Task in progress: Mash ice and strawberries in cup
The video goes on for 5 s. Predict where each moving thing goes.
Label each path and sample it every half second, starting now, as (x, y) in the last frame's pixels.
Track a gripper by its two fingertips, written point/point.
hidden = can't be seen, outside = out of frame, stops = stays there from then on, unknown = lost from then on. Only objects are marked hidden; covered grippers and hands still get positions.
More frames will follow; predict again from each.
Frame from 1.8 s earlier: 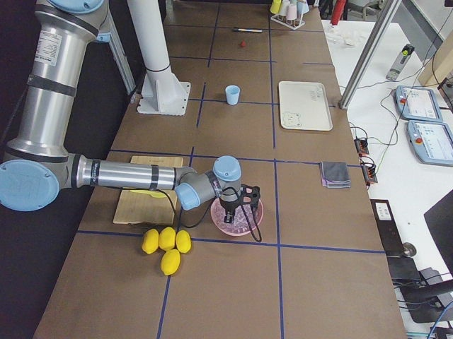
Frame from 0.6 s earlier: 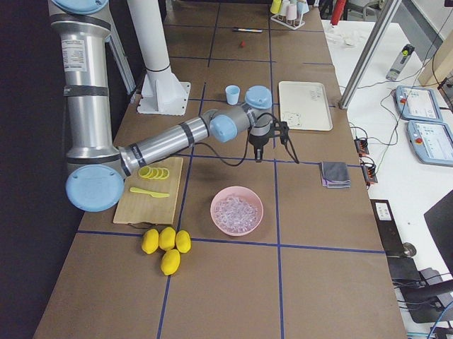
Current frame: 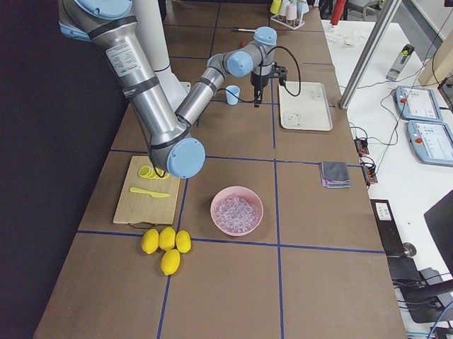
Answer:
clear ice cube: (257, 106) (246, 93) (237, 85) (235, 86) (233, 87) (231, 88) hidden hidden hidden hidden hidden
robot's left gripper: outside outside outside outside outside outside outside outside/(257, 0) (254, 1)/(253, 7) (250, 11)/(249, 17) (249, 24)/(248, 30)
robot's right gripper: (256, 104)/(256, 107) (244, 85)/(244, 88) (237, 83)/(237, 85) (234, 84)/(234, 87) (232, 85)/(232, 87) (232, 83)/(231, 88) (232, 79)/(232, 89) (240, 74)/(239, 85) (254, 76)/(253, 90) (269, 90)/(270, 105) (275, 111)/(279, 128)

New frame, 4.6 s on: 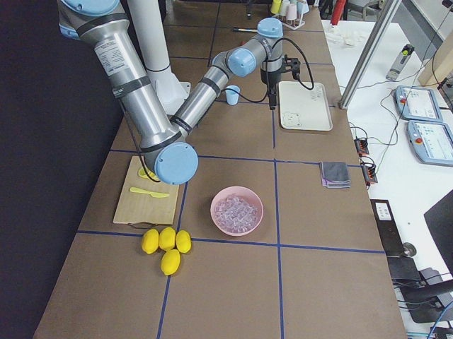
robot's left gripper: (249, 14)/(249, 20) (248, 28)/(248, 34) (243, 37)/(244, 44) (242, 41)/(243, 48) (242, 42)/(243, 48) (242, 42)/(242, 48) (242, 43)/(242, 48) (242, 44)/(242, 47) (242, 44)/(242, 46) (243, 40)/(244, 42) (244, 47)/(245, 50)
robot's right gripper: (271, 94)/(273, 110) (275, 118)/(279, 135) (273, 137)/(278, 156) (273, 139)/(278, 158) (273, 139)/(278, 158) (273, 138)/(279, 158) (273, 138)/(279, 158) (273, 138)/(279, 157) (273, 137)/(278, 157) (271, 140)/(276, 160) (266, 159)/(272, 180)

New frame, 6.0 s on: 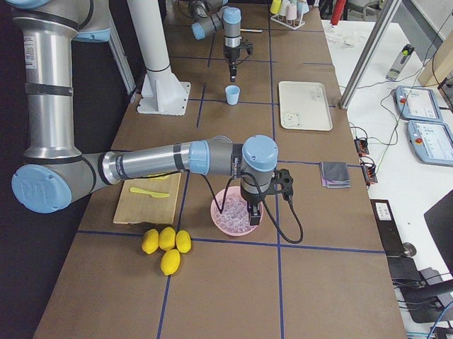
robot's left gripper: (232, 79)/(233, 82) (232, 84)/(232, 87) (231, 83)/(232, 87) (231, 79)/(232, 87) (239, 70)/(239, 77) (250, 50)/(249, 57) (257, 28)/(254, 35) (259, 16)/(257, 24) (258, 16)/(256, 23) (257, 20)/(256, 27) (256, 23)/(255, 30)
robot's right gripper: (249, 195)/(252, 220) (248, 196)/(251, 221) (248, 196)/(251, 221) (248, 196)/(251, 221) (249, 199)/(252, 224) (249, 211)/(253, 237) (250, 213)/(254, 238) (252, 211)/(256, 236) stops

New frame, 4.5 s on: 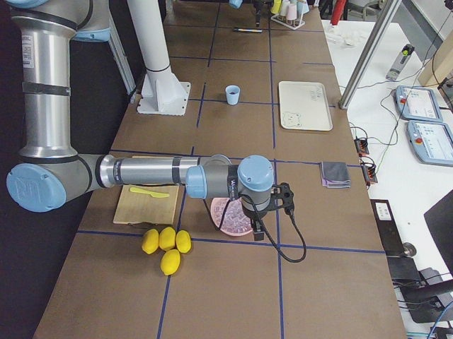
metal muddler with black tip: (248, 30) (248, 30) (248, 30) (248, 30) (248, 30) (248, 30) (248, 30) (248, 30) (248, 30) (254, 27) (264, 20)
robot's left gripper: (257, 20)/(256, 27) (256, 22)/(255, 30) (256, 23)/(255, 30) (256, 23)/(256, 31) (256, 24)/(256, 31) (255, 25)/(255, 32) (254, 27)/(254, 34) (254, 29)/(254, 34) (254, 31)/(254, 33) (257, 30)/(257, 32) (272, 23)/(270, 24)

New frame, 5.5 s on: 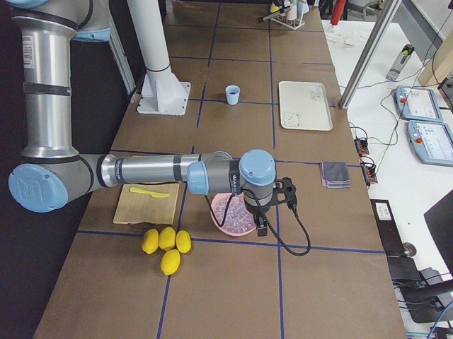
metal muddler with black tip: (274, 14) (268, 22) (262, 30) (252, 41) (242, 53) (238, 60) (236, 63) (237, 66) (238, 69) (239, 73) (239, 76)
robot's left gripper: (284, 11)/(282, 13) (284, 10)/(281, 11) (272, 24)/(269, 24) (258, 33)/(255, 34) (246, 47)/(242, 48) (243, 54)/(239, 56) (243, 55)/(239, 56) (244, 57)/(240, 59) (246, 61)/(242, 63) (246, 63)/(242, 65) (246, 67)/(242, 69)

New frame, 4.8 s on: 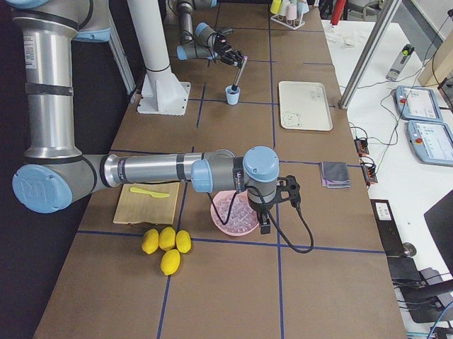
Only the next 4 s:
metal muddler with black tip: (239, 75) (238, 78) (238, 76) (239, 70) (244, 55) (248, 44) (251, 39) (254, 33) (256, 30)
robot's left gripper: (246, 66)/(242, 67) (246, 69)/(242, 71) (246, 70)/(242, 72) (246, 62)/(242, 64) (248, 43)/(244, 44) (260, 36)/(257, 37) (273, 32)/(271, 32) (271, 30)/(271, 30) (262, 30)/(263, 30)

